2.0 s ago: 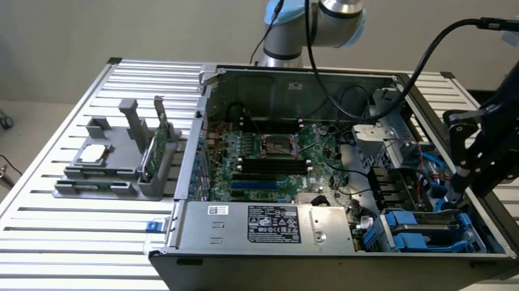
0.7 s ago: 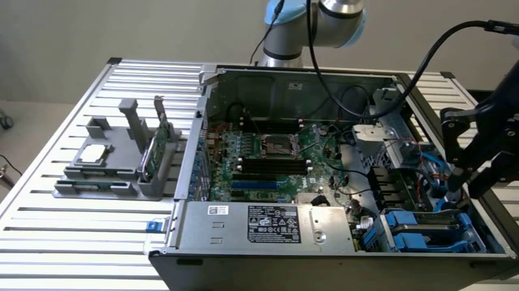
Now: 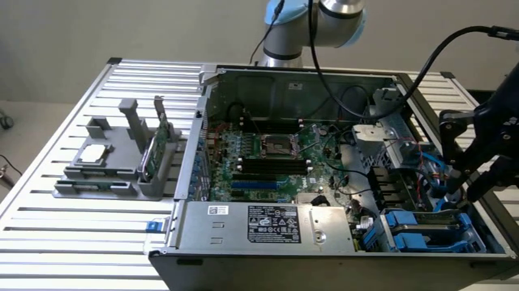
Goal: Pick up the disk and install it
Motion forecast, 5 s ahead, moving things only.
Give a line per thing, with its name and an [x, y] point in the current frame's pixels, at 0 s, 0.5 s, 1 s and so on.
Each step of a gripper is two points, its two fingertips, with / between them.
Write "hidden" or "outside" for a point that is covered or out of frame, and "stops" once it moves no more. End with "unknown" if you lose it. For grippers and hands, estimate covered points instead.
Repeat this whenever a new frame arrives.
gripper: [466, 198]/[448, 191] [468, 199]/[450, 192] [470, 201]/[452, 194] [469, 203]/[452, 196] [466, 206]/[449, 198] [463, 208]/[446, 200] [461, 209]/[445, 200] [461, 210]/[445, 200] [461, 210]/[445, 200] [462, 211]/[447, 201] [464, 213]/[449, 203]

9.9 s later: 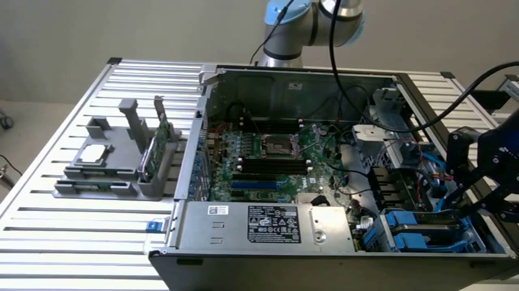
gripper: [460, 214]/[448, 203] [459, 214]/[448, 202] [457, 213]/[446, 202] [455, 212]/[445, 200] [455, 211]/[444, 199] [454, 211]/[445, 200] [452, 208]/[447, 202] [450, 206]/[447, 202] [449, 203]/[446, 199] stops

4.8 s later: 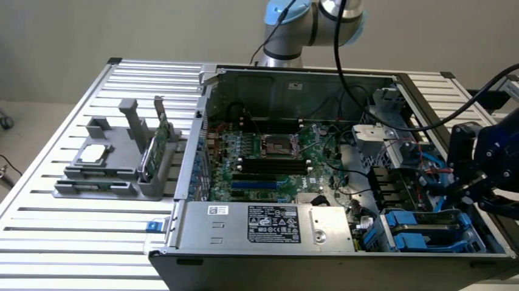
gripper: [448, 200]/[445, 196] [445, 200]/[442, 196] [442, 201]/[439, 197] [439, 201]/[436, 197] [437, 201]/[434, 197] [435, 202]/[432, 198] [435, 204]/[432, 200] [435, 208]/[433, 204] stops

